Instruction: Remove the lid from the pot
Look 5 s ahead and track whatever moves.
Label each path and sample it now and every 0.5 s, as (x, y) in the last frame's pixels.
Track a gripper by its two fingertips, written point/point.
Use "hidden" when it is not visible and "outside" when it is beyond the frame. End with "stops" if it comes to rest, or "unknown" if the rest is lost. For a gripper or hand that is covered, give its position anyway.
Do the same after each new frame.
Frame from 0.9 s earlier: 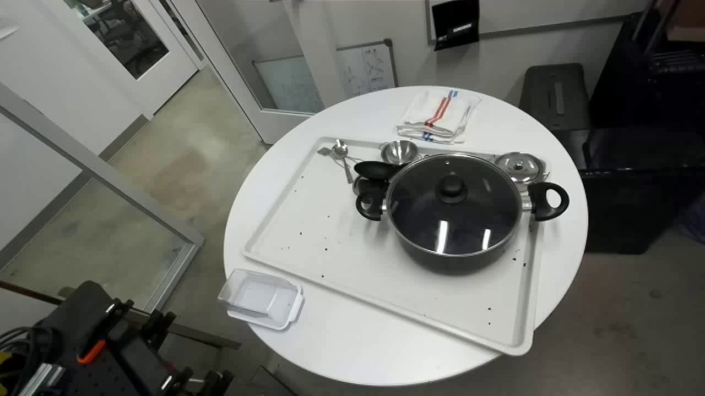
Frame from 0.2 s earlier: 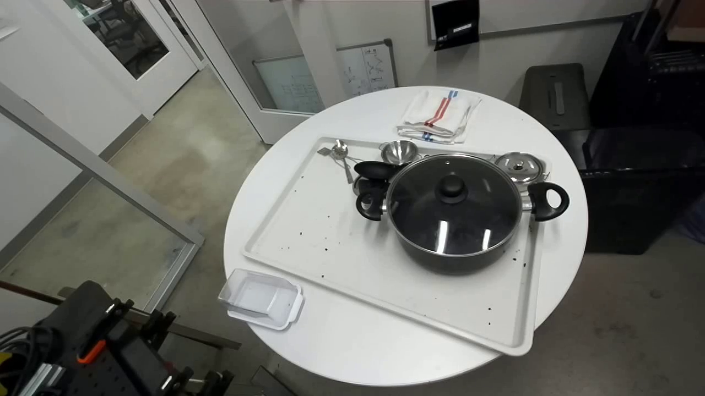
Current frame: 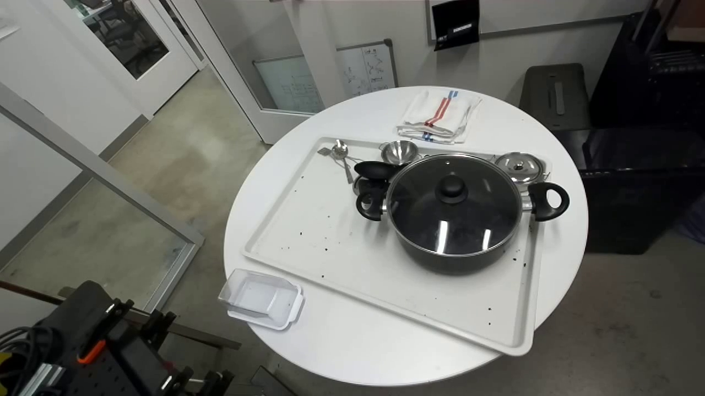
glass pot lid with black knob: (454, 205) (454, 205) (454, 205) (454, 205) (454, 205) (454, 205) (454, 205) (454, 205) (455, 203) (455, 200) (448, 170)
gripper: outside (117, 43)/(92, 27) (234, 102)/(220, 70) (326, 141)/(324, 97) (396, 162)/(403, 115) (427, 177)/(436, 135) (449, 192)/(458, 153) (448, 200)/(455, 164) (453, 199)/(459, 173) (456, 197)/(460, 178) (460, 171)/(463, 151)

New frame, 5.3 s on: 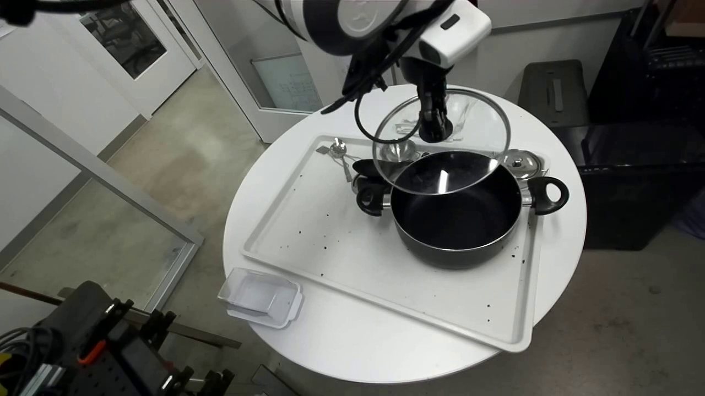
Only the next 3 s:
glass pot lid with black knob: (442, 142) (369, 119) (346, 142) (326, 168) (309, 191) (316, 193) (321, 195)
gripper: (442, 138)/(443, 118) (372, 110)/(370, 95) (309, 126)/(304, 116) (293, 161)/(287, 153) (311, 180)/(303, 172) (321, 187)/(312, 180) (322, 184)/(312, 178)

